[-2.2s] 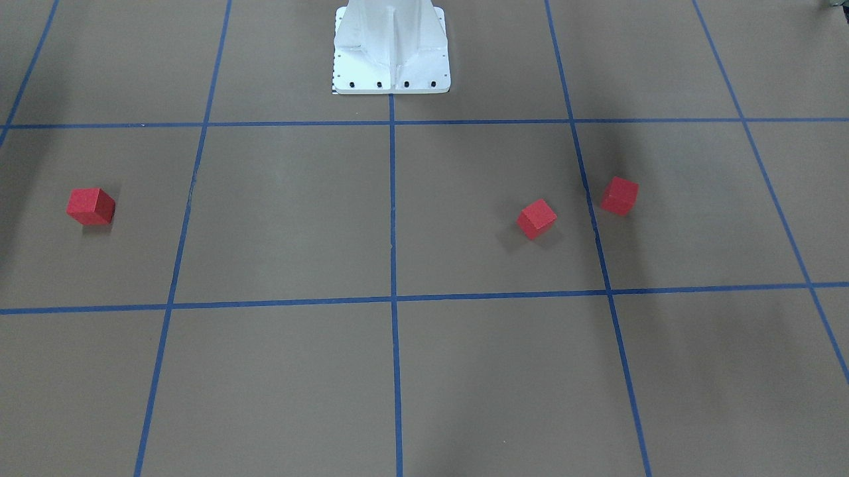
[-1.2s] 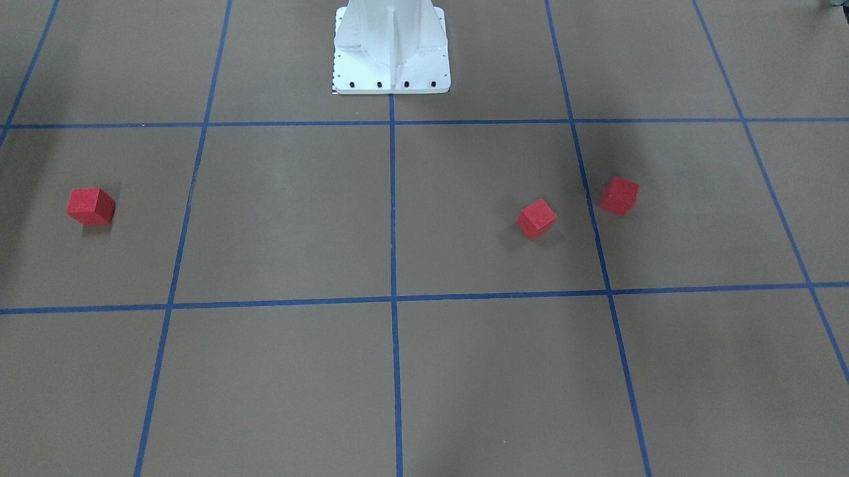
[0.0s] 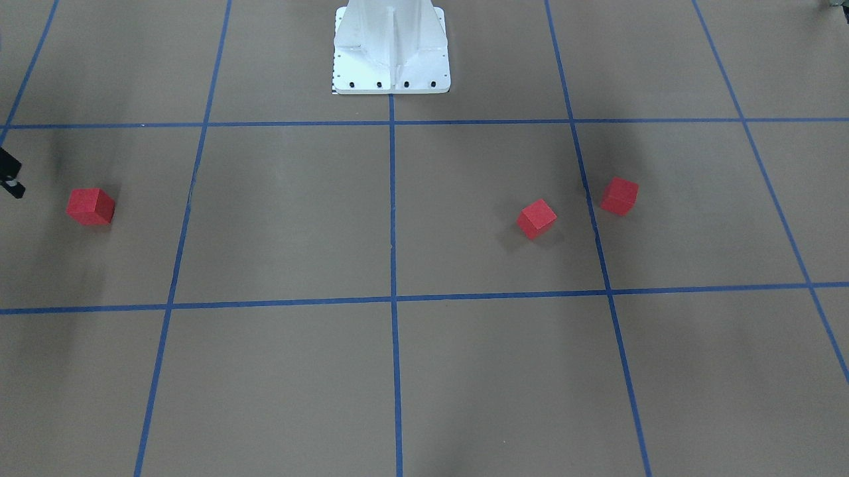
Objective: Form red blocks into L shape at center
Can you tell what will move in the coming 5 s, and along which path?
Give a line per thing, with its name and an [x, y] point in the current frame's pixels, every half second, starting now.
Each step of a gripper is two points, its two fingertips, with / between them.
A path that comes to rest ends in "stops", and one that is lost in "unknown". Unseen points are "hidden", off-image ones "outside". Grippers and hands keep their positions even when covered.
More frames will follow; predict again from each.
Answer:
red cube: [92, 207] [92, 207] [92, 207] [110, 215] [145, 232] [213, 230] [302, 215] [362, 207] [377, 209] [393, 211] [393, 210]
robot's right gripper: [22, 196]/outside [94, 198]/[43, 201] [101, 202]/[52, 204] [104, 205]/[71, 208] [140, 224]/[112, 229] [241, 232]/[212, 240] [335, 210]/[306, 214] [390, 209]/[362, 211] [406, 212]/[379, 213] stops

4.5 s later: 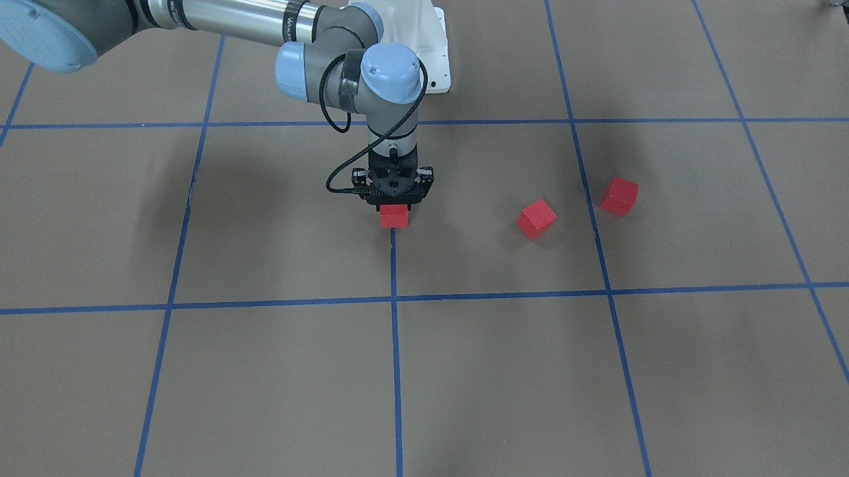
robot's left gripper: outside outside outside outside outside outside outside [797, 244]/[740, 231] [623, 223]/[577, 215] [570, 208]/[530, 215] [555, 203]/[518, 214]
robot's right gripper: [408, 211]/[381, 212] [408, 210]/[381, 210] [407, 209]/[381, 209] [407, 208]/[381, 209] [417, 203]/[372, 205] [390, 228]/[342, 227] [228, 280]/[168, 283] outside outside outside outside

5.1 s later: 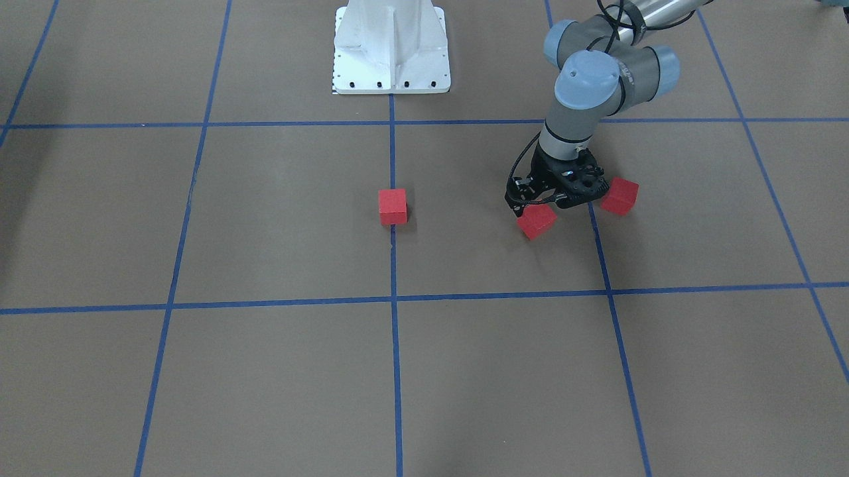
red cube: [536, 219] [541, 219] [535, 222] [467, 248] [409, 252] [392, 247] [392, 242] [393, 240] stops
robot's left gripper: [555, 204]/[518, 215] [553, 209]/[524, 218] [547, 215]/[522, 220] [484, 243]/[456, 243] [416, 250]/[388, 250] [406, 242]/[379, 241] [406, 238]/[379, 239] stops

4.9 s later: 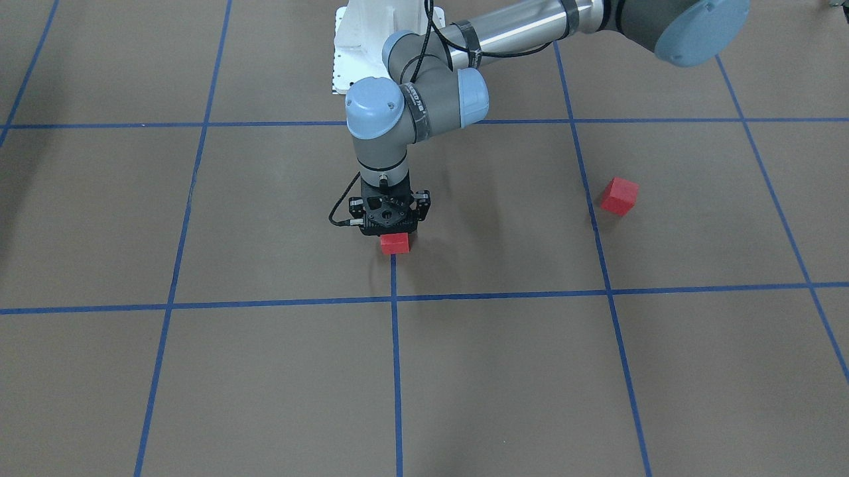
robot's left gripper: [407, 232]/[381, 234] [406, 230]/[380, 232] [406, 229]/[380, 231] [407, 229]/[380, 231] [418, 228]/[375, 229] [419, 217]/[373, 216] [533, 221]/[485, 213] [644, 214]/[599, 200] [659, 206]/[613, 196] [654, 204]/[609, 195] [648, 204]/[604, 191]

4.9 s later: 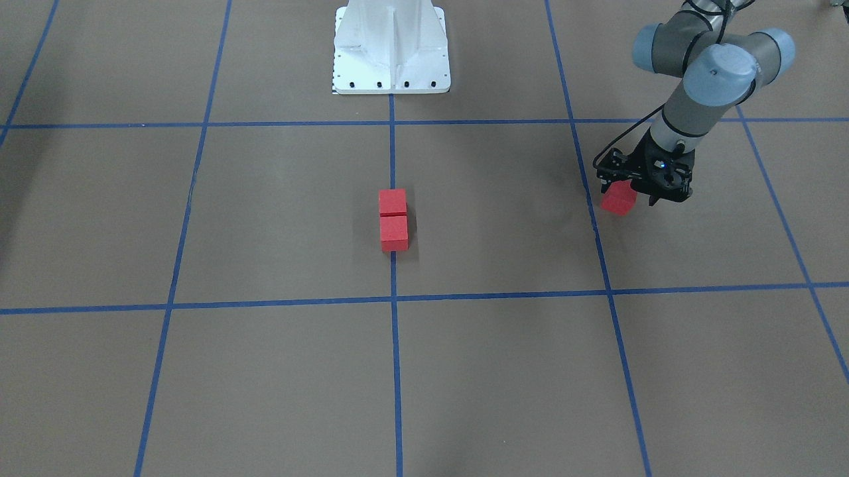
red cube: [618, 196] [618, 196] [618, 196] [618, 196] [618, 196] [588, 201] [558, 208] [542, 217] [526, 227] [498, 229] [467, 226]
robot's left gripper: [648, 204]/[604, 192] [650, 203]/[607, 189] [650, 202]/[607, 189] [644, 200]/[601, 187] [636, 199]/[604, 190] [614, 196]/[589, 186] [563, 212]/[537, 197] [543, 226]/[517, 208] [539, 242]/[518, 220] [509, 237]/[497, 213] [476, 242]/[468, 218]

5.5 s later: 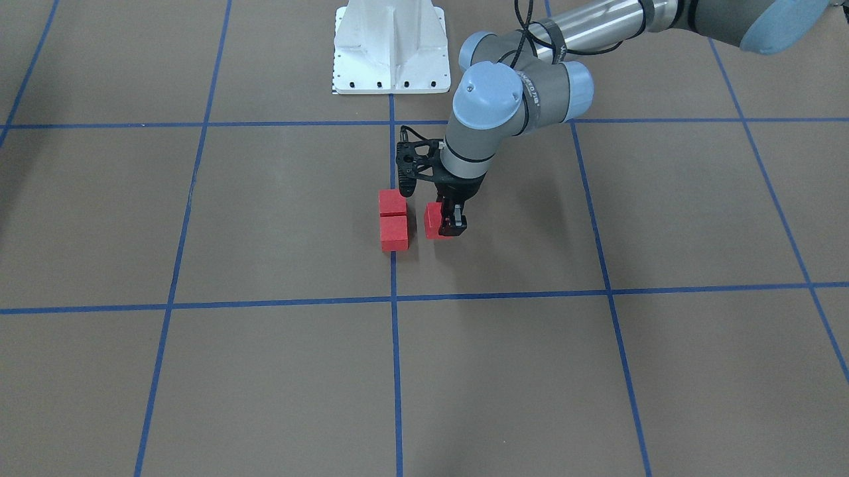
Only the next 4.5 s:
red cube: [439, 221] [433, 223] [427, 224] [423, 226] stops
robot's left gripper: [444, 234]/[441, 210] [434, 230]/[432, 206] [428, 236]/[426, 212] [426, 239]/[424, 215] [427, 241]/[425, 217] [427, 241]/[425, 217] [426, 243]/[424, 220] [426, 244]/[423, 220] [423, 244]/[421, 218] [420, 249]/[417, 208]

